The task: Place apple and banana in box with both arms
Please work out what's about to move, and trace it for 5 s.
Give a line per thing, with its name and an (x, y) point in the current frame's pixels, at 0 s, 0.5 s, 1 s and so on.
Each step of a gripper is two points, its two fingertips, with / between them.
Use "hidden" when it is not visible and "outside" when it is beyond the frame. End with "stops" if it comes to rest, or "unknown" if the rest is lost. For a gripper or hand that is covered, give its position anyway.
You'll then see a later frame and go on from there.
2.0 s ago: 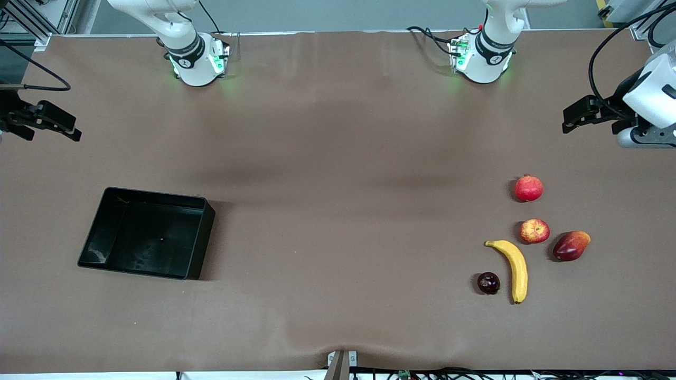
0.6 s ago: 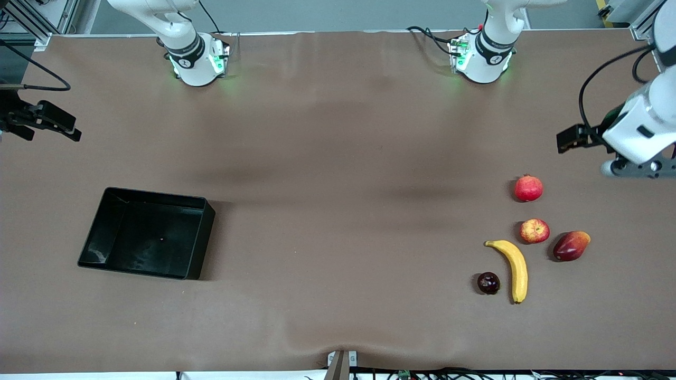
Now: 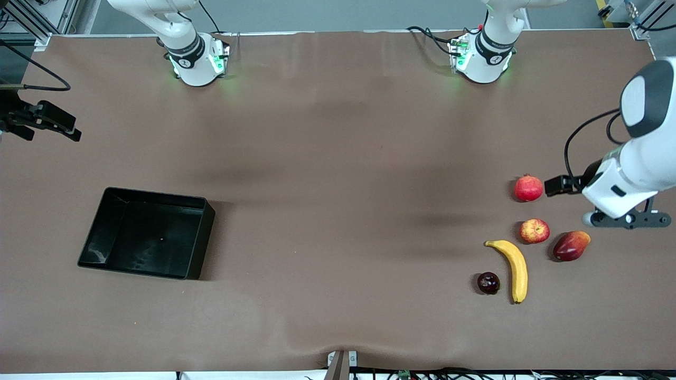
red-yellow apple: (534, 231) (534, 231) (534, 231) (534, 231) (534, 231) (536, 231) (541, 231) (546, 224) (551, 216) (556, 208) (556, 203)
robot's left gripper: (550, 194)/(591, 194) (549, 217)/(587, 216) (539, 232)/(571, 231) (529, 227)/(559, 226) (526, 230)/(554, 229) (522, 233)/(549, 232) (527, 233)/(550, 233) (535, 225)/(560, 227) (537, 215)/(563, 217) (541, 206)/(569, 208) (540, 201)/(568, 202)

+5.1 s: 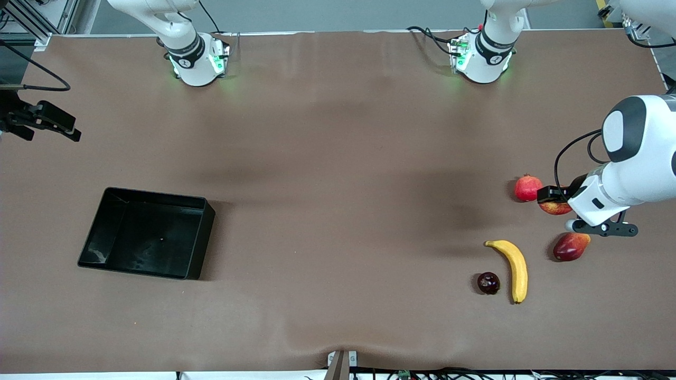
red-yellow apple: (556, 202) (557, 197) (555, 198) (552, 198) (551, 198) (547, 198) (535, 198) (519, 195) (505, 195) (493, 196) (490, 200)
black box: (147, 233) (147, 233) (147, 233) (147, 233) (147, 233) (147, 233) (147, 233) (147, 233) (148, 234) (149, 234) (178, 235)
robot's left gripper: (540, 200)/(568, 202) (541, 197)/(569, 198) (539, 197)/(567, 199) (537, 197)/(565, 199) (536, 197)/(564, 199) (531, 197)/(559, 199) (522, 196)/(549, 199) (504, 195)/(531, 196) (487, 194)/(513, 193) (480, 198)/(505, 196) (476, 202)/(501, 199)
robot's right gripper: (34, 136)/(77, 137) (34, 136)/(77, 137) (34, 136)/(77, 137) (33, 137)/(77, 137) (40, 146)/(82, 147) (57, 191)/(92, 196) (55, 206)/(86, 214) (70, 229)/(98, 236) (88, 233)/(115, 238) (103, 234)/(115, 235) (130, 248)/(131, 248)

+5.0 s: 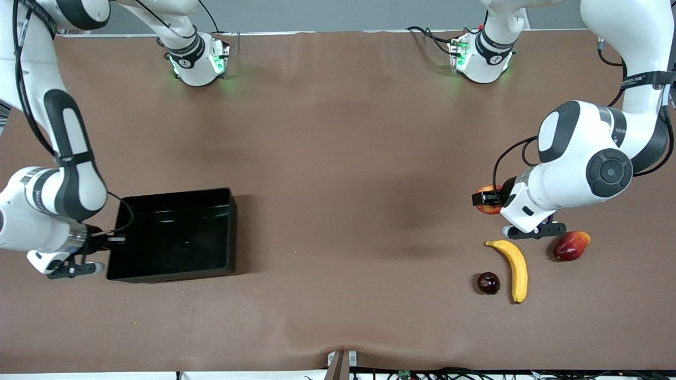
red-yellow apple: (490, 199) (486, 200) (477, 199) (460, 197) (432, 196) (399, 199) (380, 202) hidden hidden hidden hidden
black box: (173, 235) (256, 224) (322, 204) (361, 192) stops
robot's left gripper: (476, 202)/(502, 199) (473, 202)/(498, 200) (470, 204)/(496, 199) (451, 200)/(476, 192) (422, 200)/(445, 190) (388, 206)/(409, 194) (368, 211)/(388, 200) (366, 210)/(386, 199) (371, 206)/(389, 195) (377, 204)/(394, 191) (378, 200)/(395, 187)
robot's right gripper: (126, 247)/(127, 247) (202, 243)/(203, 243) (287, 209)/(288, 209) (311, 196)/(313, 196) (301, 202)/(318, 203) (231, 216)/(264, 219) (128, 202)/(166, 202) (44, 160)/(88, 161) (28, 131)/(74, 133) (35, 132)/(80, 133) (40, 132)/(84, 133)

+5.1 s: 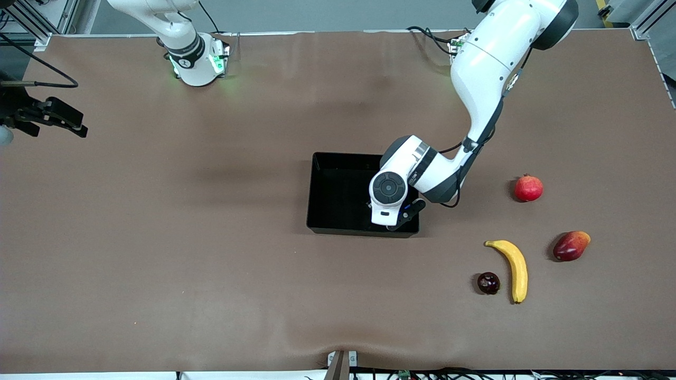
robot's left gripper: (378, 200)/(395, 186) (377, 202)/(398, 186) (377, 208)/(400, 190) (414, 207)/(441, 188) (459, 207)/(492, 191) (494, 213)/(528, 201) (516, 234)/(549, 226) (521, 262)/(550, 255) (510, 270)/(533, 265) (511, 269)/(522, 267) (517, 261)/(528, 259)

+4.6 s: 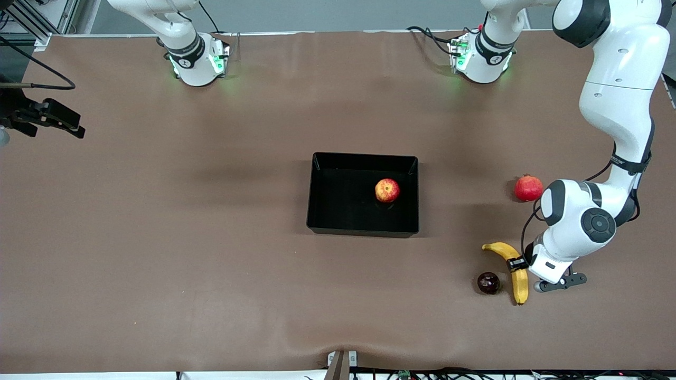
yellow banana: (512, 270) (523, 257) (500, 241) (469, 224) (439, 208) (409, 192) (376, 177) (356, 179) (351, 185) (347, 189) (344, 192)
robot's left gripper: (512, 269)/(523, 267) (520, 258)/(532, 255) (518, 240)/(532, 238) (483, 223)/(497, 221) (439, 208)/(453, 204) (406, 192)/(420, 188) (373, 177)/(386, 173) (354, 179)/(365, 174) (348, 184)/(359, 179) (343, 191)/(354, 187) (342, 193)/(354, 188)

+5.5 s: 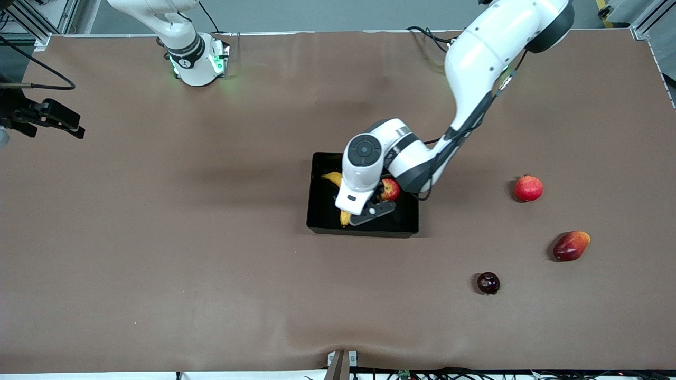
robot's left gripper: (345, 208)/(372, 198) (410, 214)/(440, 198) (510, 199)/(544, 182) (560, 173)/(600, 158) (611, 137)/(659, 129) (615, 116)/(663, 108) stops

